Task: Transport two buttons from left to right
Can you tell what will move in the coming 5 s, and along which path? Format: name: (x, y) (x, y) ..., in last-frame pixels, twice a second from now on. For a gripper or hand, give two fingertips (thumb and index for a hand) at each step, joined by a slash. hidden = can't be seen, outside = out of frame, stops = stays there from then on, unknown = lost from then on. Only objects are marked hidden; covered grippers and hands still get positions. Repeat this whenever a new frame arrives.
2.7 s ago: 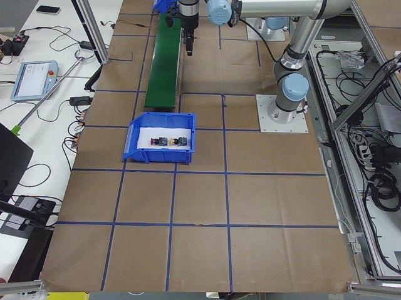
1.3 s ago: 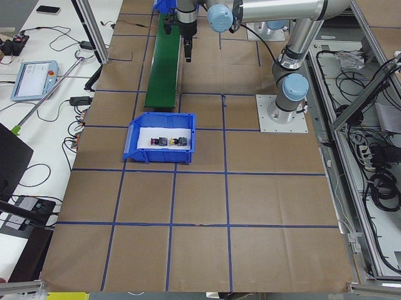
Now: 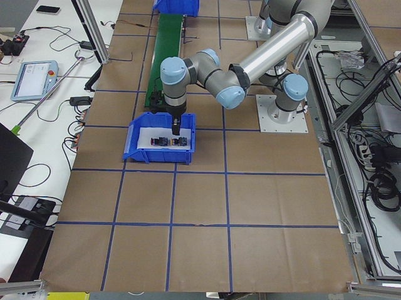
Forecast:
yellow-capped push button: (179, 142) (179, 142) (179, 142) (179, 142) (179, 143) (177, 140) (172, 131) (166, 121) (161, 100) (158, 81) (159, 81)
robot's left gripper: (177, 134)/(179, 117) (178, 138)/(179, 122) (180, 144)/(181, 128) (179, 148)/(181, 133) (179, 151)/(180, 136) (179, 148)/(179, 140) (172, 141)/(173, 133) (168, 126)/(169, 118) (161, 107)/(162, 100) (159, 85)/(160, 79) (159, 80)/(160, 74)

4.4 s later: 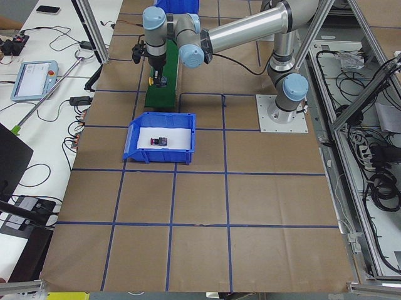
yellow-capped push button: (158, 81) (159, 81) (161, 81) (161, 80) (162, 78) (162, 77) (163, 74) (163, 71) hidden hidden (164, 62)
robot's left gripper: (159, 88)/(160, 81) (160, 80)/(161, 74) (160, 84)/(161, 79) (162, 87)/(163, 81) (155, 82)/(157, 70) (150, 68)/(152, 56) (143, 85)/(147, 71) (143, 110)/(148, 95) (146, 125)/(150, 109) (147, 133)/(151, 117) (152, 139)/(155, 124)

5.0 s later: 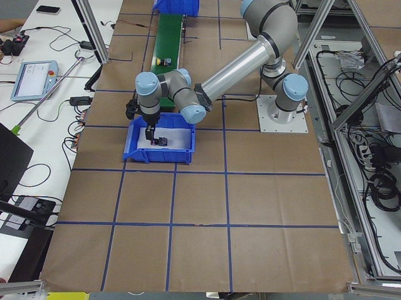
yellow-capped push button: (164, 62) (164, 59) (165, 57) (165, 54) (165, 51) hidden hidden hidden hidden (167, 39) hidden
red-capped push button: (159, 142) (159, 142) (159, 142) (159, 142) (159, 142) (158, 135) (156, 124) (155, 113) (156, 95) (158, 77) (160, 74)
human hand: (23, 23)/(26, 21) (23, 23)/(27, 20) (23, 23)/(27, 19) (23, 22)/(27, 19) (24, 21)/(28, 18) (24, 21)/(28, 17) (24, 21)/(28, 17) (24, 21)/(28, 17) (25, 17)/(30, 13) (28, 12)/(32, 7) (29, 13)/(34, 7)
robot's left gripper: (152, 139)/(155, 124) (154, 143)/(157, 128) (155, 149)/(158, 133) (156, 150)/(159, 135) (155, 146)/(156, 140) (152, 142)/(153, 136) (153, 130)/(154, 124) (152, 120)/(153, 114) (150, 99)/(151, 94) (154, 78)/(155, 74) (157, 77)/(158, 73)
robot's right gripper: outside outside outside outside outside outside (189, 4)/outside (178, 6)/outside (176, 8)/outside stops

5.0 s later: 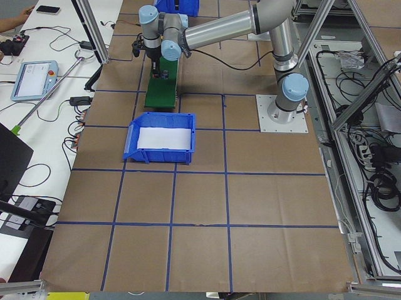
red-capped push button: (160, 74) (161, 76) (161, 78) (162, 79) (162, 76) (162, 73) (163, 70) (163, 68) (164, 64) (164, 62) (164, 59)
robot's left gripper: (157, 77)/(158, 73) (159, 84)/(159, 80) (158, 86)/(158, 78) (156, 77)/(157, 65) (160, 62)/(161, 50) (169, 52)/(170, 40) (172, 53)/(173, 41) (176, 52)/(177, 40) stops
robot's right gripper: (177, 11)/(177, 3) (177, 12)/(177, 4) (178, 12)/(178, 4) (173, 14)/(173, 6) (168, 19)/(169, 12) (167, 23)/(168, 18) (169, 24)/(170, 16) (170, 28)/(171, 22) (169, 15)/(169, 12) outside outside

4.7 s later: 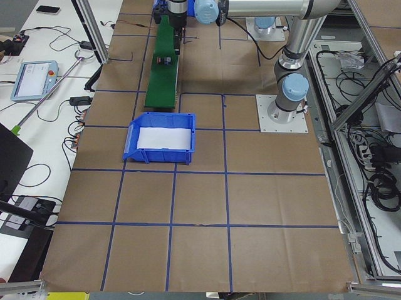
red-capped push button: (164, 61) (165, 58) (165, 55) (165, 53) (166, 50) (166, 47) (166, 45) (167, 42) (167, 40) (167, 37) (167, 35)
robot's right gripper: outside outside outside (188, 4)/(187, 1) (188, 4)/outside outside outside outside (171, 7)/(171, 0) (174, 14)/(174, 6) (167, 19)/(168, 11)

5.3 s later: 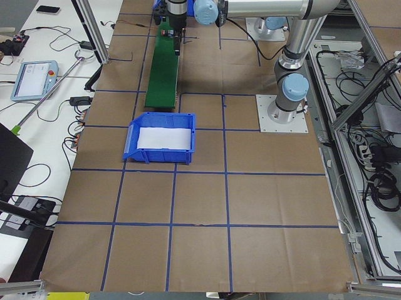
robot's right gripper: (165, 22)/(166, 14) (165, 27)/(167, 19) (166, 31)/(168, 23) (167, 33)/(169, 26) (167, 22)/(168, 19) outside outside outside outside (169, 4)/(169, 2) (172, 5)/(172, 1)

